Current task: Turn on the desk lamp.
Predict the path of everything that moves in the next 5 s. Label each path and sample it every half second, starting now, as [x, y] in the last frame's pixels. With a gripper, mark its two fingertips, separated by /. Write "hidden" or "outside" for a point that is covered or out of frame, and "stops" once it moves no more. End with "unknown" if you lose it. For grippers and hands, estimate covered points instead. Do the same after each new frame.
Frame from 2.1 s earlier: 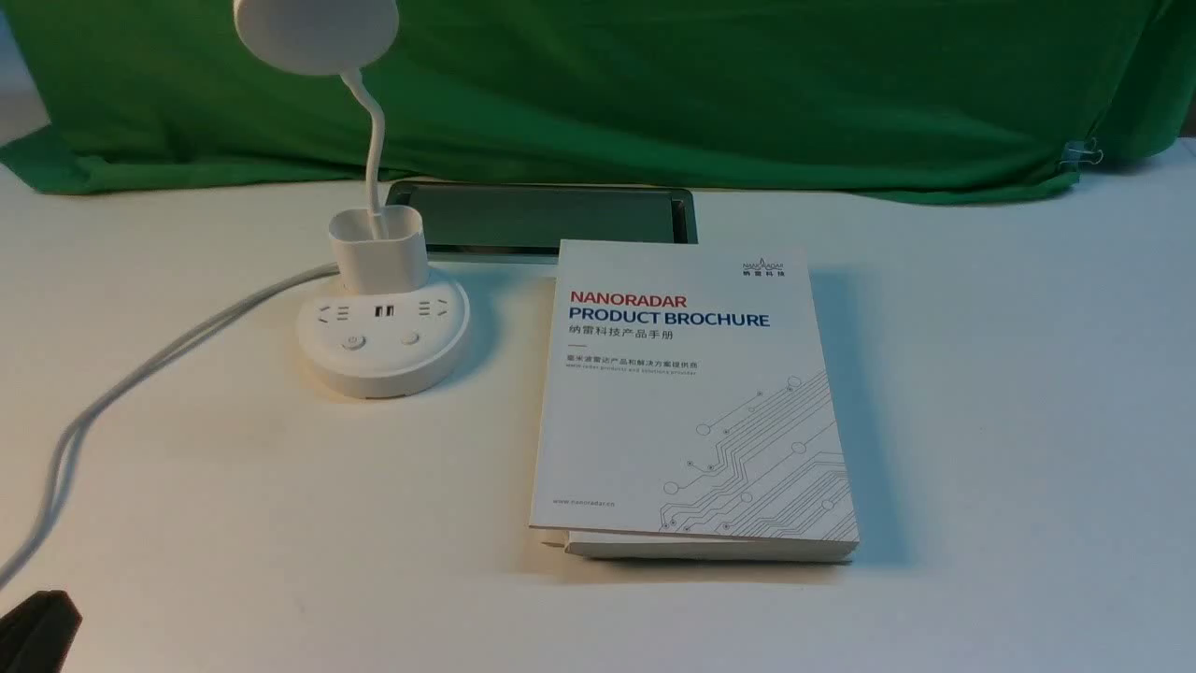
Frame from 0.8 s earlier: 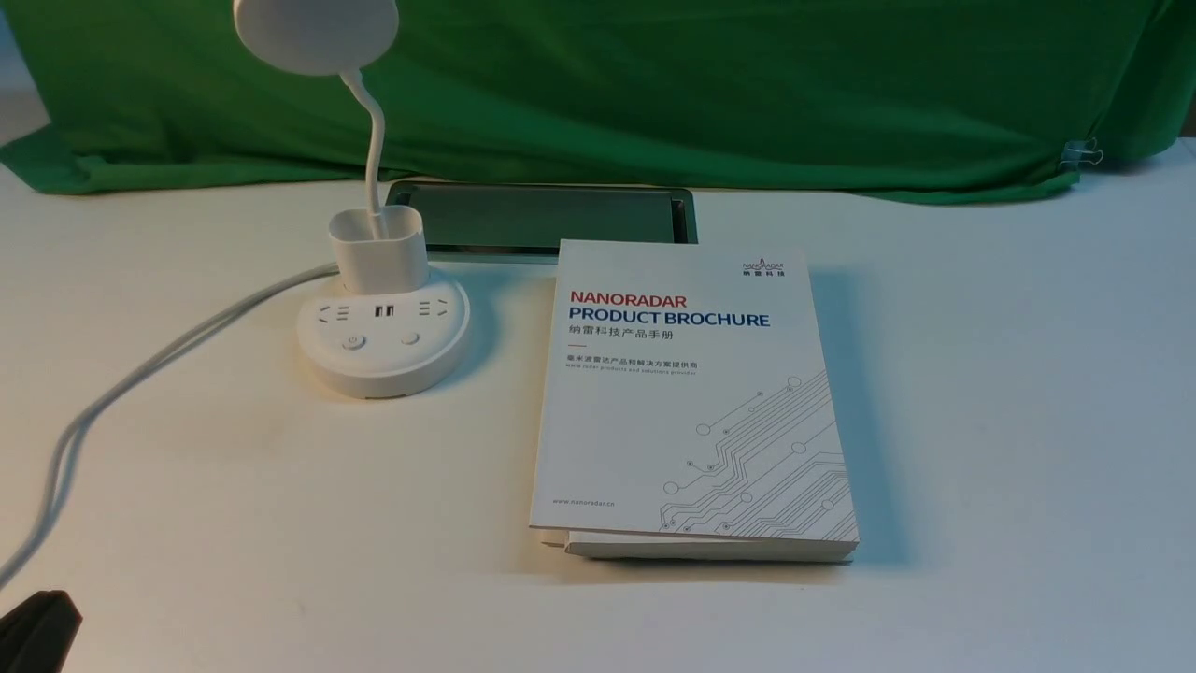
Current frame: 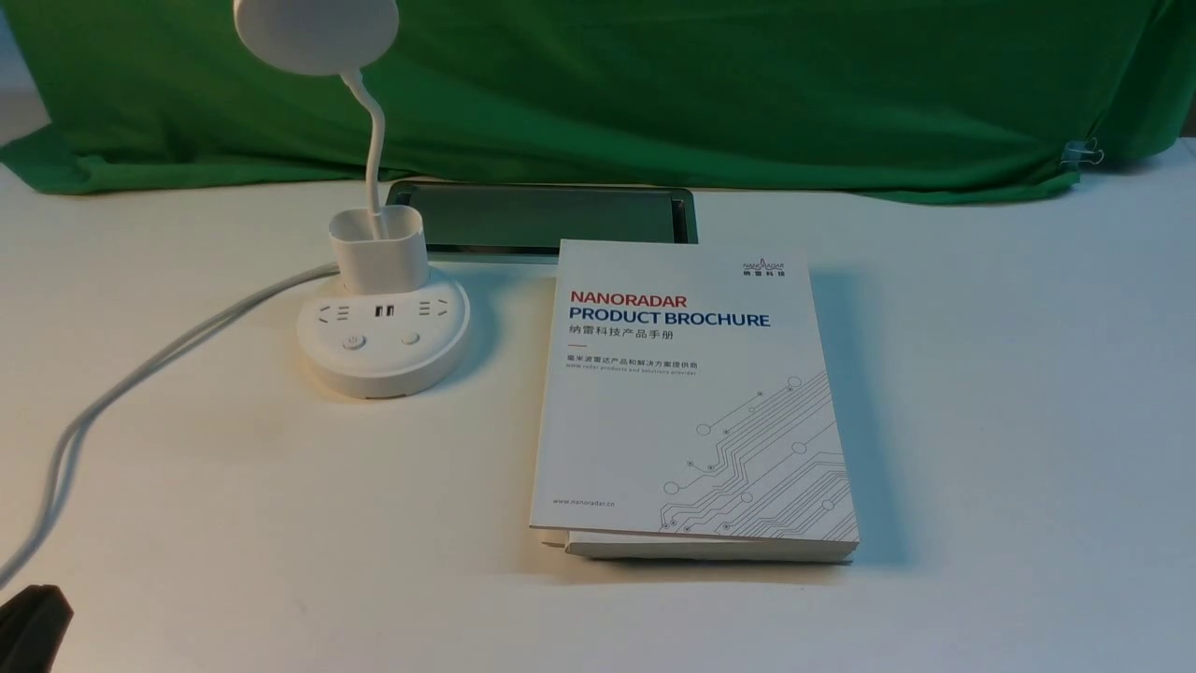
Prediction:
robot's left gripper: [42, 602]/[47, 603] outside outside [38, 277]/[43, 277] [345, 525]/[348, 524] [355, 432]/[358, 432] [379, 288]/[382, 288] [405, 312]/[408, 312] [415, 313]/[418, 313] [422, 318]/[424, 318] [420, 303]/[423, 303]

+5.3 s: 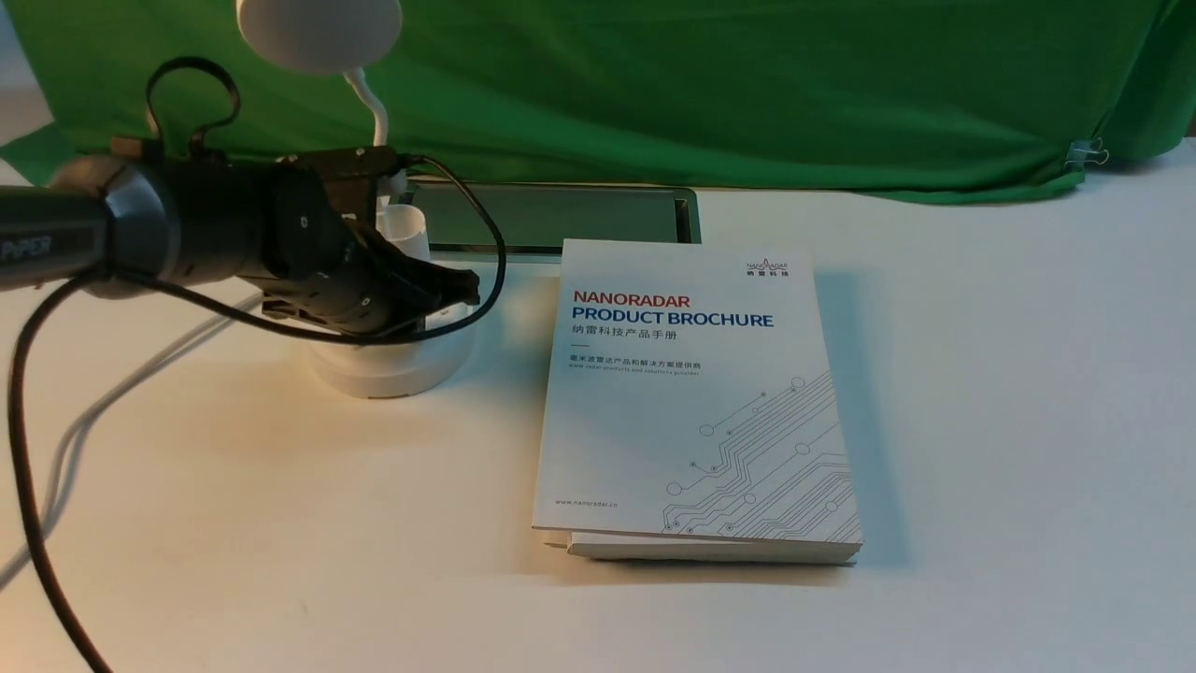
robot's left gripper: [421, 320]/[424, 320] [423, 329]/[426, 329] [421, 300]/[424, 300] [423, 315]/[426, 315] [108, 257]/[113, 259] [133, 365]/[138, 368] outside outside outside/[5, 606] [25, 608]/[30, 608] [36, 606]/[41, 607]

